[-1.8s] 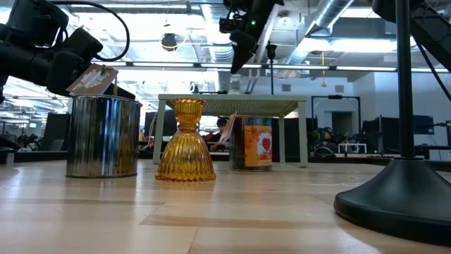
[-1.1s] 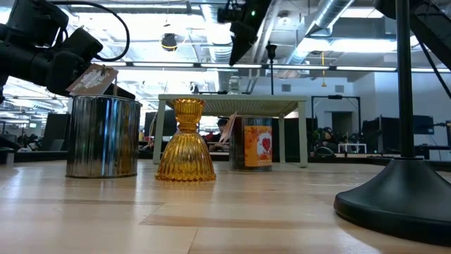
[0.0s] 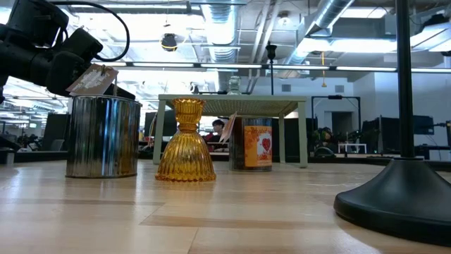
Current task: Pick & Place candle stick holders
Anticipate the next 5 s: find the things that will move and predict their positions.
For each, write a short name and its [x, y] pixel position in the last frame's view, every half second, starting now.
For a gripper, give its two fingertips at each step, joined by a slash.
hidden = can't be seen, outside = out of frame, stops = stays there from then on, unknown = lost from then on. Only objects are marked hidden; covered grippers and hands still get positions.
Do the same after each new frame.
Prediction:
robot's left gripper: [134, 98]/[134, 98] [134, 98]/[134, 98] [135, 94]/[135, 94] [140, 67]/[139, 67] [151, 64]/[151, 64] [151, 22]/[151, 22] [143, 61]/[143, 61] [116, 93]/[116, 93] [109, 89]/[109, 88] [108, 104]/[108, 96] [104, 114]/[105, 101]
robot's right gripper: outside [301, 22]/[301, 23] [318, 43]/[317, 43] [325, 71]/[325, 71] [325, 69]/[325, 69] [323, 73]/[323, 73] [325, 75]/[325, 75] [325, 82]/[325, 82] [325, 82]/[325, 82] [326, 85]/[326, 85] [327, 89]/[327, 89]

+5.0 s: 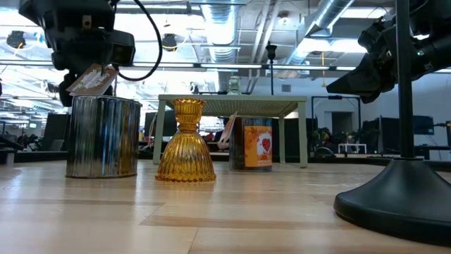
silver candle jar with tag: [104, 136] [111, 127] [119, 117] [133, 96] [167, 44] [190, 59] [195, 78] [197, 84] stops
robot's left gripper: [104, 114]/[105, 101] [110, 118]/[110, 110] [117, 113]/[117, 112] [128, 84]/[128, 84] [164, 30]/[164, 30] [187, 52]/[187, 52] [191, 72]/[191, 72] [192, 81]/[192, 80] [192, 82]/[193, 81] [195, 77]/[198, 75] [192, 21]/[193, 19]

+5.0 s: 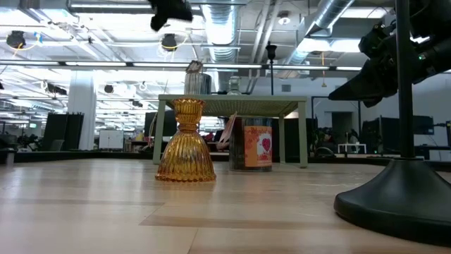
amber glass candlestick holder: [186, 142] [186, 142] [186, 142] [186, 142] [186, 142] [184, 142] [184, 142] [189, 136] [196, 105] [215, 64] [225, 46]
robot's left gripper: [192, 21]/[193, 19] outside [156, 23]/[156, 22] [172, 68]/[166, 66] [180, 85]/[165, 81] [183, 103]/[171, 101] [184, 106]/[176, 104] [185, 107]/[184, 106] [189, 63]/[189, 63] [202, 30]/[202, 30] [217, 20]/[217, 20]

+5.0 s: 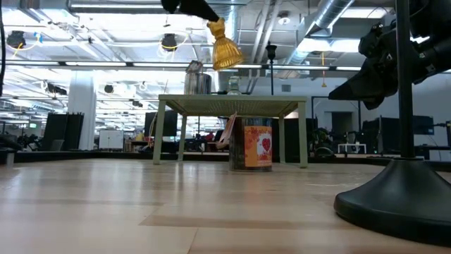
amber glass candlestick holder: [225, 46] [229, 65] [234, 80] stops
robot's left gripper: [217, 20]/[217, 20] [224, 37]/[225, 37] [234, 63]/[234, 63] [235, 62]/[235, 62] [236, 59]/[236, 60] [245, 42]/[245, 43] outside outside outside [131, 16]/[131, 16] [124, 33]/[123, 33]

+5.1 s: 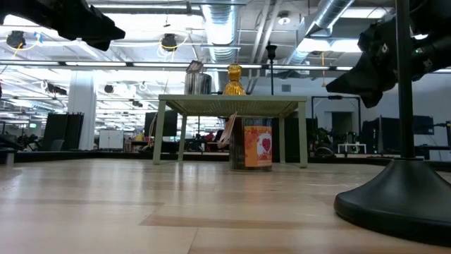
robot's left gripper: [123, 34]/[123, 34] [123, 35]/[123, 35] [123, 35]/[123, 35] [124, 35]/[123, 35] [124, 35]/[123, 34] [126, 37]/[126, 37] [126, 37]/[126, 37] [126, 37]/[126, 37] [126, 39]/[126, 39] [127, 42]/[127, 41] [128, 45]/[128, 45]
robot's right gripper: [327, 89]/[327, 89] [324, 72]/[324, 72] [328, 12]/[328, 12] outside outside outside outside outside outside outside outside

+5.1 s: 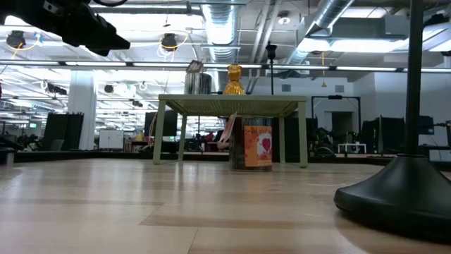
tall black candlestick holder: [410, 139] [414, 138] [419, 138] [391, 81] [349, 63] [308, 46] [282, 39] [278, 45] [277, 62] [272, 67] [266, 67]
robot's right gripper: outside outside outside outside [352, 15]/[352, 15] outside outside outside [280, 30]/[280, 30] [279, 36]/[279, 36] [269, 33]/[269, 33]

